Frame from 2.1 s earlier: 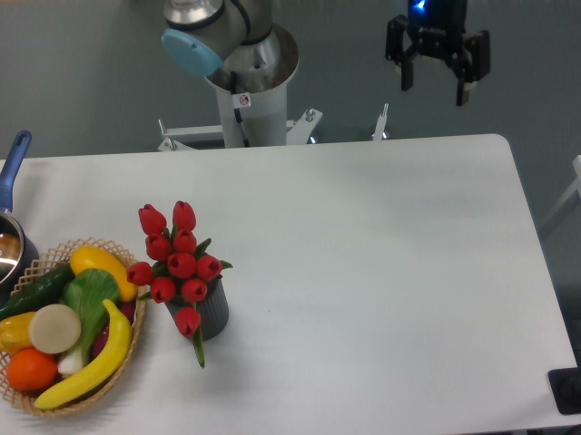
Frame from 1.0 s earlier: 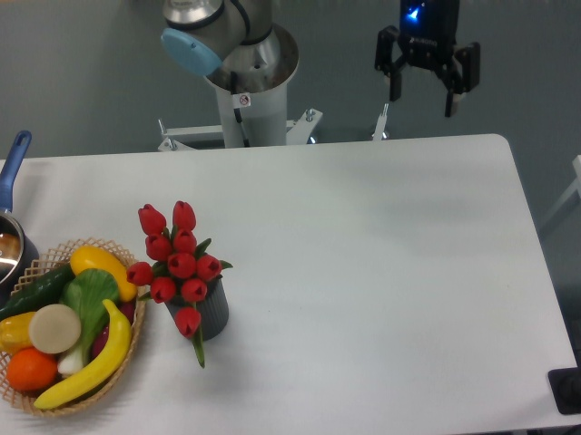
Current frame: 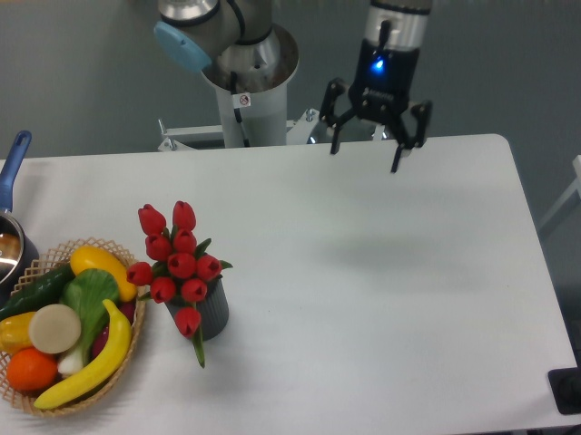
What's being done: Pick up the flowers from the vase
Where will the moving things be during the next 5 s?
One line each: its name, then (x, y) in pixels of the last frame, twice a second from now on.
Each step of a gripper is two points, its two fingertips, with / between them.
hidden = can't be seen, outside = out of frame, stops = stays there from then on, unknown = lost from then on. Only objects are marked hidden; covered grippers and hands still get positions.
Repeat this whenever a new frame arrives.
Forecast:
gripper: (390, 170)/(335, 154) (336, 214)/(286, 190) (289, 242)/(244, 211) (248, 253)/(208, 216) (228, 253)/(190, 214) (228, 270)/(191, 229) (224, 282)/(188, 240) (211, 293)/(178, 250) (204, 297)/(173, 254) (196, 297)/(172, 263) (190, 293)/(174, 270)

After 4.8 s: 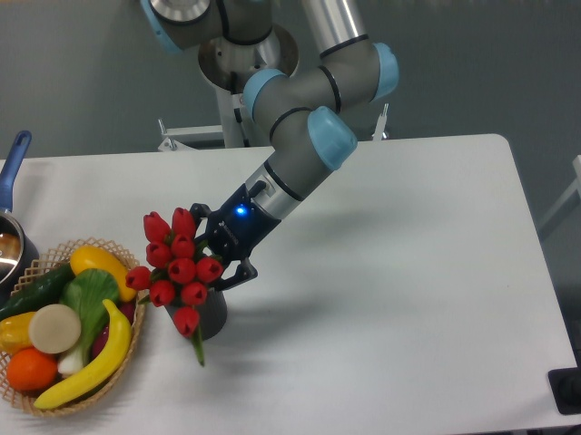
red tulip bouquet: (180, 274) (178, 274) (178, 266) (176, 253) (174, 235) (180, 209) (242, 190) (304, 171) (374, 159) (396, 160) (408, 162)
gripper: (192, 294)/(174, 268) (189, 291)/(174, 270) (188, 286)/(173, 264) (186, 276)/(169, 254) (182, 260)/(162, 239) (189, 242)/(166, 221) (205, 227)/(178, 204) (274, 211)/(242, 192) (361, 197)/(326, 183) (388, 197)/(353, 184) (398, 199)/(363, 186)

